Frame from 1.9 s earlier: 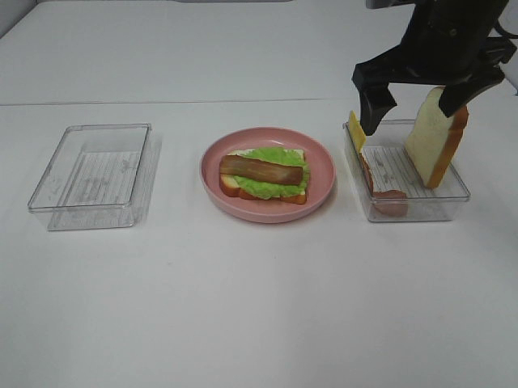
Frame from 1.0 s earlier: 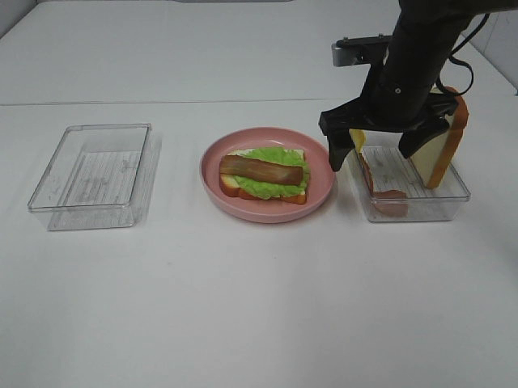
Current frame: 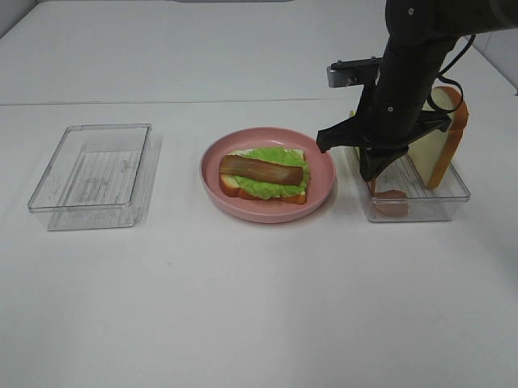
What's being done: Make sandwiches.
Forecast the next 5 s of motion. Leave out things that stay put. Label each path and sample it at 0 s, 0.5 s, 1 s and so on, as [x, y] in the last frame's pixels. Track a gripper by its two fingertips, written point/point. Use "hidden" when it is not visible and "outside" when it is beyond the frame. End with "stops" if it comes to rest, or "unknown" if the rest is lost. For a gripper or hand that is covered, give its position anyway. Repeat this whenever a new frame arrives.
bacon strip: [380, 189] [390, 173] [389, 126] [333, 109] [254, 135] [233, 154] [247, 162] [252, 161] [258, 161] stops
black robot gripper: [367, 181]/[372, 179] [385, 159]/[390, 157] [396, 104]/[401, 102] [340, 88]/[345, 85] [260, 115]/[264, 112] [245, 133]/[250, 129] [262, 142]/[273, 132] [261, 146]/[287, 124] [261, 150]/[302, 116] [271, 126]/[325, 85] [314, 107]/[374, 79]

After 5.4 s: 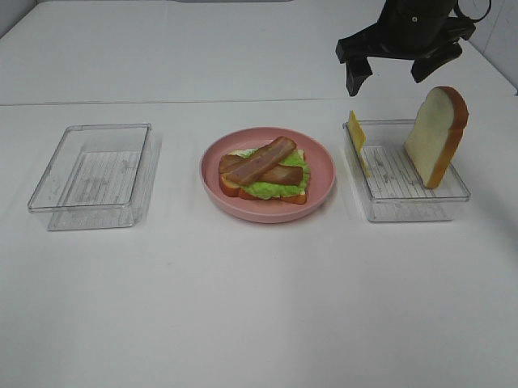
yellow cheese slice: [358, 141] [358, 141] [358, 141] [362, 129] [369, 110] [363, 83] [301, 85] [243, 117] [226, 146] [231, 161] [249, 160]
black robot gripper: [353, 96]/[418, 82] [337, 115]/[399, 105] [335, 139]/[383, 131] [348, 133]/[377, 127] [364, 111]/[378, 106] [364, 81]/[369, 77] [301, 84]/[306, 80] [243, 115]/[248, 112] [225, 144]/[230, 141] [240, 155]/[244, 151] [263, 150]/[267, 146]

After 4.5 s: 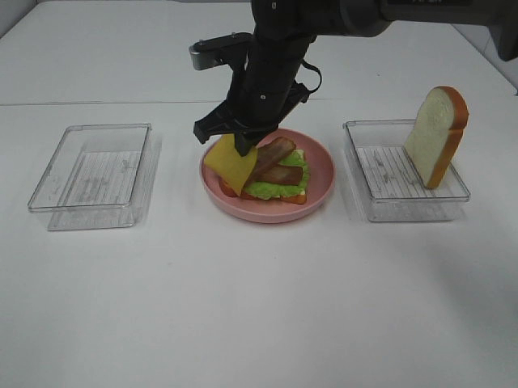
yellow cheese slice: [231, 162] [250, 159] [260, 166] stops
white bread slice: [436, 137] [436, 137] [436, 137] [436, 137] [436, 137] [436, 137] [436, 137] [435, 116] [434, 83] [430, 51] [337, 63]
black robot gripper: [242, 156]/[247, 152] [265, 150]/[269, 146] [260, 175]/[311, 140] [283, 119]/[343, 80] [388, 60]/[464, 38] [430, 67]/[507, 56] [416, 111]/[484, 105] [413, 107]/[470, 100] [422, 74]/[465, 63] [428, 41]/[458, 28] [335, 51]/[365, 37]

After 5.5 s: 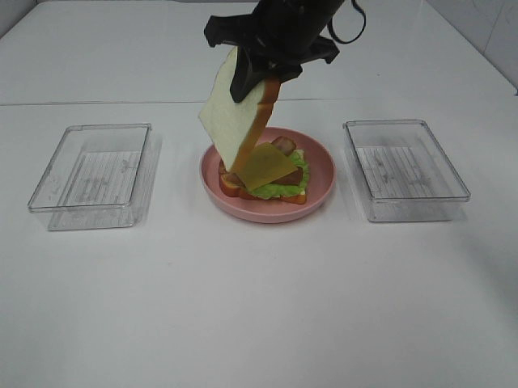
white bread slice: [240, 108] [242, 139] [254, 153] [263, 159] [264, 161] stops
black robot gripper: [236, 103]/[266, 88] [239, 132]/[267, 118] [247, 147]/[292, 130] [280, 138]/[344, 116] [341, 105]/[420, 75] [402, 72]/[496, 35] outside outside outside outside outside

